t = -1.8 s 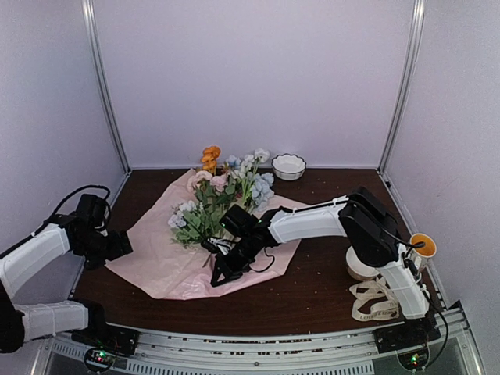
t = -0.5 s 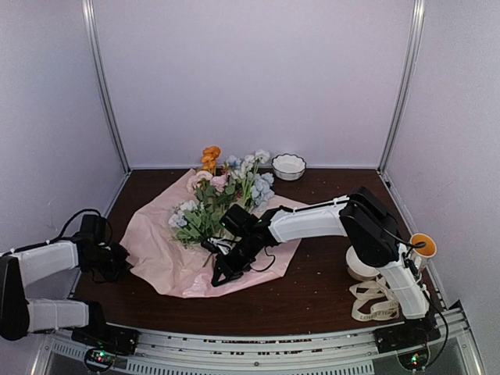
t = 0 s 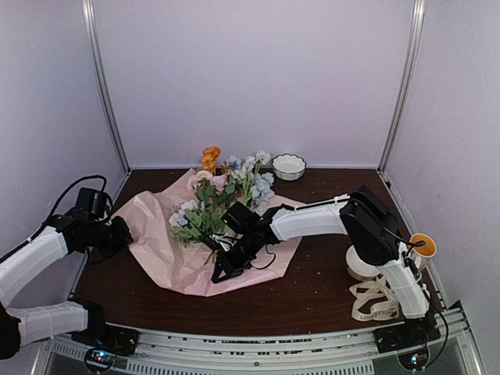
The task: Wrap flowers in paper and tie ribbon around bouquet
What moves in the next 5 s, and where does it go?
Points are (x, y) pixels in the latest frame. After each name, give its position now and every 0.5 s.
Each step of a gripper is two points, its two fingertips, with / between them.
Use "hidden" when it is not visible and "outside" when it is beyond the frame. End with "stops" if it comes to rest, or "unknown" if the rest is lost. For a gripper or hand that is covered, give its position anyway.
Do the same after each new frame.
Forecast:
pink wrapping paper: (205, 236) (216, 233) (234, 231) (238, 232) (238, 232) (238, 232) (239, 230) (240, 227) stops
bunch of artificial flowers: (220, 198) (223, 197) (230, 197) (233, 196) stops
robot's left gripper: (131, 240)/(131, 240) (152, 214)/(152, 214) (206, 203)/(206, 203) (230, 210)/(230, 210) (230, 217)/(230, 217) (231, 214)/(231, 214) (218, 203)/(232, 204) (227, 236)/(230, 239) (233, 271)/(236, 275) (234, 281)/(237, 286) (238, 257)/(241, 260)
robot's right gripper: (215, 280)/(215, 280) (212, 269)/(212, 269) (209, 257)/(210, 257) (217, 252)/(218, 253) (238, 222)/(244, 225) (225, 241)/(234, 243) (239, 246)/(239, 246) (243, 248)/(243, 248) (248, 244)/(248, 244) (247, 247)/(247, 247) (248, 248)/(249, 248)

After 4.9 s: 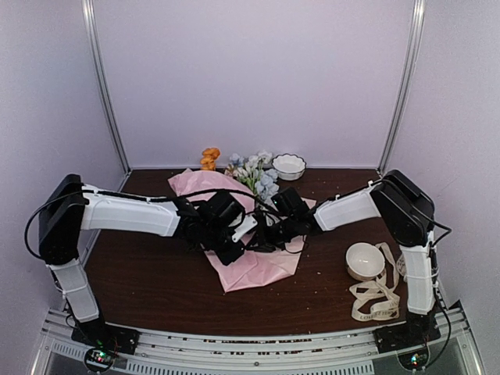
pink wrapping paper: (242, 227) (243, 227) (244, 227) (244, 227) (244, 227) (243, 227) (243, 226) (239, 224) (232, 220) (226, 217) (225, 217)
robot's left gripper: (240, 252)/(242, 255) (240, 266)/(242, 269) (240, 268)/(243, 271) (241, 268)/(244, 271) (241, 268)/(244, 271) (241, 267)/(245, 272) (240, 265)/(245, 272) (237, 259)/(245, 267) (238, 254)/(246, 261) (237, 253)/(244, 257) (230, 251)/(239, 254)
robot's right gripper: (248, 248)/(248, 248) (253, 231)/(271, 234) (309, 132)/(344, 127) (296, 199)/(315, 201) (283, 276)/(299, 287) (274, 273)/(287, 286) (284, 271)/(284, 271) (278, 260)/(278, 260) (268, 258)/(268, 258) (251, 267)/(251, 267) (244, 269)/(244, 269)

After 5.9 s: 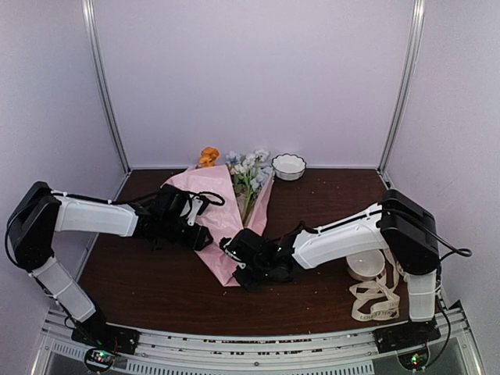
robot's left gripper: (200, 236)/(213, 241) (214, 240)/(226, 244) (214, 236)/(227, 242) (228, 220)/(237, 225) (245, 208)/(251, 211) (227, 221)/(227, 221) (227, 223)/(227, 223) (227, 223)/(227, 223) (225, 223)/(225, 223) (217, 204)/(217, 204) (204, 228)/(204, 228)
robot's right gripper: (243, 273)/(243, 273) (241, 273)/(241, 273) (237, 282)/(237, 282) (238, 283)/(238, 283) (239, 283)/(239, 283) (243, 284)/(243, 284) (238, 275)/(244, 261) (216, 274)/(216, 274) (223, 282)/(223, 282) stops

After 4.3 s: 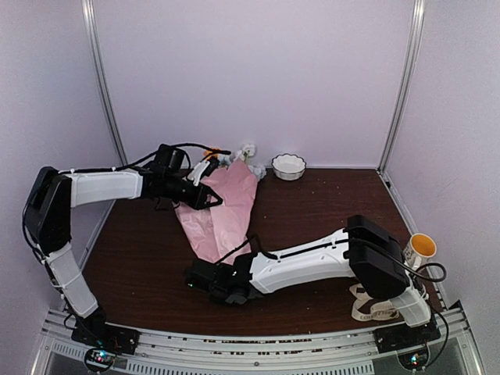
pink wrapping paper: (220, 216) (218, 219) (218, 223) (219, 223) (218, 223) (215, 223) (212, 222) (211, 223) stops
bunch of artificial flowers: (227, 191) (224, 192) (223, 193) (223, 193) (223, 193) (223, 192) (221, 192) (220, 191) stops
robot's left gripper: (221, 202)/(221, 202) (203, 225)/(203, 225) (206, 230)/(206, 230) (206, 230)/(207, 230) (204, 227)/(209, 228) (211, 192)/(220, 196) (199, 188)/(199, 188) (186, 208)/(186, 208) stops
robot's right gripper: (224, 282)/(224, 282) (225, 283)/(225, 283) (227, 295)/(227, 295) (216, 253)/(216, 253) (223, 279)/(223, 279) (223, 279)/(223, 279) (223, 279)/(223, 279) (223, 280)/(223, 280) (233, 292)/(233, 292) (236, 250)/(255, 247) (231, 258)/(233, 258)

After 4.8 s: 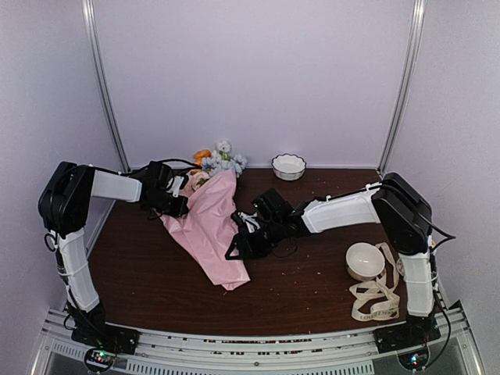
pink wrapping paper: (209, 227) (212, 228) (216, 237) (216, 237) (215, 236) (213, 235) (212, 233) (219, 234) (227, 235) stops
bunch of artificial flowers: (216, 191) (216, 194) (221, 198) (220, 198) (220, 198) (221, 198) (221, 198) (227, 199) (238, 199) (242, 199) (242, 199)
robot's left gripper: (186, 211)/(186, 211) (188, 213)/(188, 213) (190, 222)/(190, 222) (190, 221)/(190, 221) (188, 219)/(188, 219) (185, 218)/(187, 218) (160, 194)/(185, 196) (168, 236)/(186, 232) (197, 229)/(197, 229) (180, 223)/(196, 220) (196, 240)/(215, 235)
robot's right gripper: (227, 257)/(239, 257) (237, 263)/(239, 263) (246, 287)/(259, 285) (226, 224)/(246, 229) (227, 233)/(238, 237) (228, 234)/(230, 234) (230, 235)/(232, 236) (231, 236)/(233, 237) (241, 238)/(243, 239) (245, 237)/(247, 238) (245, 237)/(247, 238)

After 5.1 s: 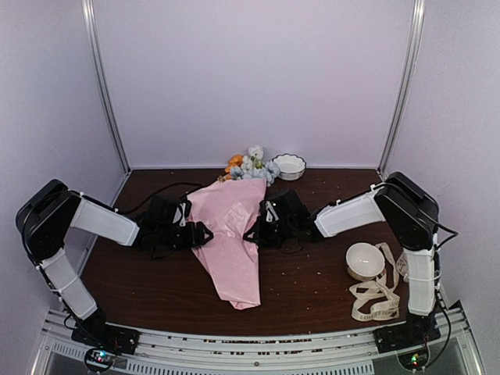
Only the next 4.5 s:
cream printed ribbon: (377, 292) (377, 292) (377, 292) (377, 292) (377, 292) (377, 294) (342, 286) (336, 245) (349, 177) (359, 132)
robot's left gripper: (195, 239)/(212, 235) (205, 237)/(205, 236) stops
robot's right gripper: (245, 237)/(247, 238) (246, 237)/(248, 238) (255, 221)/(266, 223) (324, 261)/(335, 258) (347, 292)/(359, 288) (343, 293)/(354, 291) (318, 281)/(318, 281) (388, 51)/(388, 51) (376, 52)/(376, 52) outside

